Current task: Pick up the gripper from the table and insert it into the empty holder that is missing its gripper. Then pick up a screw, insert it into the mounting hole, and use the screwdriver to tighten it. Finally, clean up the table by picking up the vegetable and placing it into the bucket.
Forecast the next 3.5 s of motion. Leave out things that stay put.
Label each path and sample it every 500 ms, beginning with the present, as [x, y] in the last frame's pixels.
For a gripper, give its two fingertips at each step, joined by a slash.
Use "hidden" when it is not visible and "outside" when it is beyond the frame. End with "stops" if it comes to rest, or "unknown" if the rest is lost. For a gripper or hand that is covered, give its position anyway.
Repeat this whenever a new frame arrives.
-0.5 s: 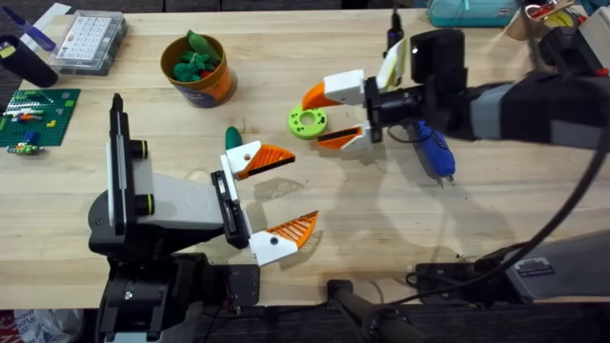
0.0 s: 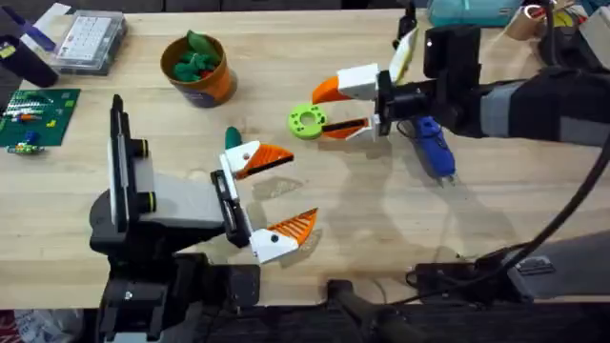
right gripper: [313, 104]/[322, 130] [298, 128]/[307, 145] [283, 152]/[293, 160] [279, 157]/[287, 163] [280, 158]/[285, 162] [279, 157]/[285, 161] stops

